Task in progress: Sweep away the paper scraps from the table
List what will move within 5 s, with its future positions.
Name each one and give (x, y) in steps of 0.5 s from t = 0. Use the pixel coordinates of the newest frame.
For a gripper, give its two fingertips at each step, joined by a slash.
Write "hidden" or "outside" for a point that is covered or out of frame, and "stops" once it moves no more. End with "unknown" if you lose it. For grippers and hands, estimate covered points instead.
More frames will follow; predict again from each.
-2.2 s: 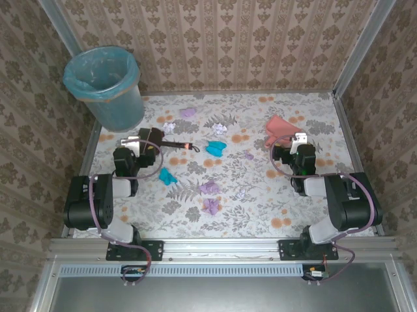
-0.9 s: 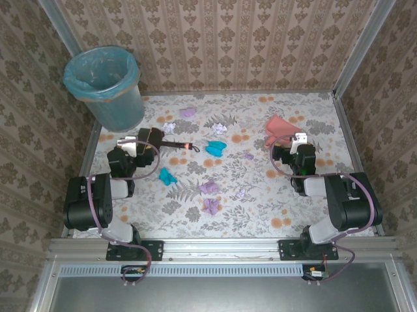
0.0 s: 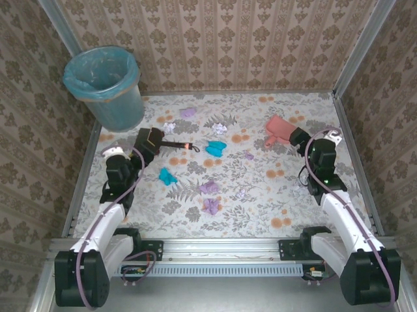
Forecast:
robot's left gripper: (133, 154)/(148, 143) (152, 167)/(172, 160) (136, 175)/(157, 166) (136, 172)/(158, 161) (158, 159)/(173, 143) (166, 154)/(175, 139) (164, 151)/(170, 139) (167, 148)/(169, 143) (166, 152)/(169, 144) (167, 149)/(169, 146) (170, 151)/(171, 148)
robot's right gripper: (300, 130)/(318, 144) (279, 138)/(297, 149) (264, 136)/(282, 142) (249, 145)/(267, 146) (228, 164)/(244, 159) (228, 168)/(244, 161) (227, 165)/(242, 159) (226, 166)/(242, 159) (226, 165)/(242, 159) (227, 166)/(243, 159) (226, 170)/(239, 163)

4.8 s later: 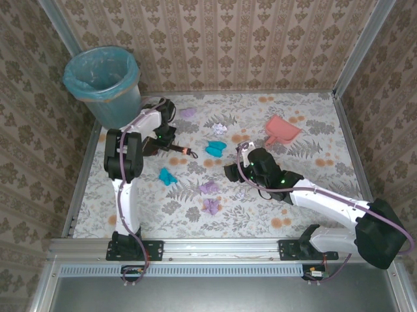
dark brown hand brush: (160, 145) (163, 146) (184, 153) (192, 153) (195, 152) (197, 152) (198, 151) (219, 145) (253, 135) (285, 130) (310, 145)
robot's left gripper: (168, 149)/(169, 146) (172, 151)/(173, 148) (191, 161)/(193, 158) (198, 162)/(200, 159) (200, 162)/(202, 159) (202, 163)/(204, 160) (203, 162)/(205, 159) (193, 148)/(209, 130) (177, 128)/(197, 123) (218, 120)/(240, 126) (256, 123)/(272, 124)
robot's right gripper: (227, 166)/(242, 159) (222, 174)/(234, 163) (212, 181)/(221, 165) (212, 183)/(220, 167) (207, 177)/(215, 162) (208, 174)/(213, 164) (210, 171)/(213, 164) (215, 161)/(220, 156) (247, 145)/(254, 144) (306, 141)/(313, 144) (339, 163)/(346, 168)

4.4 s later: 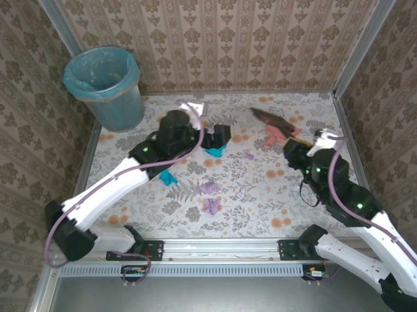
dark brown hand brush: (280, 127) (305, 142) (330, 158) (337, 163) (333, 162) (331, 161) (330, 160) (329, 159) (317, 142) (286, 133) (289, 138)
pink dustpan: (281, 131) (281, 131) (281, 131) (281, 131) (282, 131) (282, 131) (283, 131) (281, 129) (261, 122) (236, 145) (241, 171)
robot's left gripper: (206, 123)/(228, 128) (252, 119)/(269, 123) (257, 133)/(272, 132) (260, 136)/(277, 142) (258, 140)/(272, 148) (262, 141)/(274, 149) (266, 141)/(272, 145) (264, 141)/(268, 144) (247, 137)/(252, 140) (211, 163)/(216, 166) (220, 184)/(224, 188)
robot's right gripper: (289, 139)/(296, 141) (337, 159)/(344, 164) (340, 170)/(347, 174) (336, 169)/(343, 174) (331, 168)/(338, 172) (329, 166)/(336, 170) (328, 166)/(336, 170) (327, 165)/(335, 169) (320, 153)/(327, 157) (283, 134)/(290, 137) (285, 135)/(293, 137)

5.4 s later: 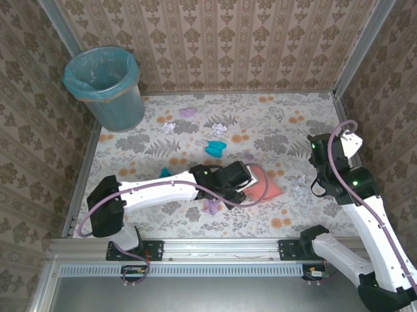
dark brown hand brush: (323, 148) (322, 157) (321, 166) (306, 179) (293, 177) (295, 176) (297, 176) (290, 180) (299, 173) (315, 163) (316, 155)
pink dustpan: (261, 186) (268, 190) (276, 194) (276, 192) (277, 190) (278, 188) (278, 186) (277, 185) (277, 183) (278, 175) (261, 154)
pale crumpled paper scrap: (300, 186) (300, 186) (300, 186) (297, 185) (283, 182) (283, 181) (283, 180) (279, 180) (276, 181) (275, 175) (258, 157)
robot's left gripper: (236, 192)/(240, 197) (249, 201)/(252, 205) (253, 200)/(256, 204) (254, 199)/(257, 203) (254, 196)/(257, 201) (253, 194)/(256, 198) (254, 194)/(257, 199) (256, 192)/(259, 197) (256, 192)/(259, 197) (254, 188)/(257, 192) (242, 174)/(246, 178)
robot's right gripper: (324, 150)/(331, 155) (332, 168)/(338, 173) (323, 176)/(330, 181) (307, 181)/(312, 187) (302, 177)/(307, 183) (315, 178)/(322, 182) (303, 180)/(310, 183) (295, 185)/(302, 188) (305, 183)/(312, 186) (319, 176)/(326, 180) (323, 172)/(330, 176)

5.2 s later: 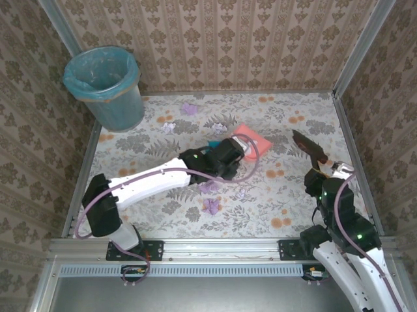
dark brown hand brush: (311, 151) (274, 159) (267, 157) (267, 157) (268, 157) (269, 156) (270, 155) (272, 155) (273, 152) (275, 148) (277, 144)
pink dustpan: (250, 143) (198, 97) (148, 66) (122, 47) (117, 46) (116, 51) (108, 44) (109, 32) (127, 53) (155, 95) (184, 137)
pale crumpled paper scrap: (247, 147) (199, 101) hidden hidden hidden hidden hidden hidden hidden hidden hidden
robot's left gripper: (229, 161)/(233, 164) (186, 120)/(192, 121) (145, 89)/(151, 88) (119, 70)/(123, 66) (118, 68)/(120, 63) (119, 70)/(119, 64) (113, 64)/(112, 59) (112, 57)/(110, 52) (149, 69)/(150, 65) (178, 134)/(182, 132) (178, 157)/(183, 157)
robot's right gripper: (313, 170)/(319, 173) (283, 174)/(288, 175) (278, 173)/(283, 175) (277, 173)/(283, 174) (278, 173)/(283, 175) (278, 173)/(284, 174) (279, 173)/(285, 174) (280, 172)/(286, 174) (282, 172)/(288, 174) (283, 173)/(289, 174) (286, 165)/(292, 167)

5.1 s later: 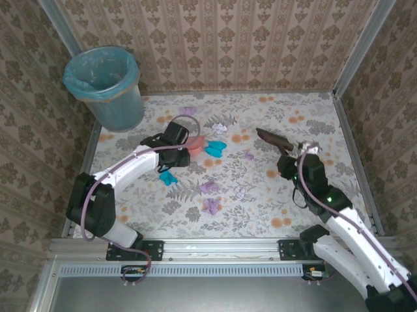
dark brown hand brush: (278, 143) (249, 128) (221, 112) (198, 103) (200, 116) (203, 121) (208, 122) (208, 119) (198, 127) (212, 128) (232, 124)
purple paper scrap: (188, 111) (188, 111) (188, 111) (189, 113) (190, 123) (192, 130) (193, 135) (191, 138) (189, 144) (188, 146) hidden
teal paper scrap: (167, 176) (167, 176) (167, 176) (167, 176) (167, 176) (167, 176) (167, 176) (167, 176) (167, 176) (170, 172) (173, 170)
robot's right gripper: (283, 157)/(289, 159) (231, 115)/(238, 115) (206, 99)/(212, 98) (202, 104)/(208, 103) (203, 120)/(209, 118) (207, 135)/(213, 132) (215, 126)/(221, 123) (213, 125)/(219, 122) (208, 136)/(213, 131) (217, 135)/(222, 130) (253, 150)/(260, 148)

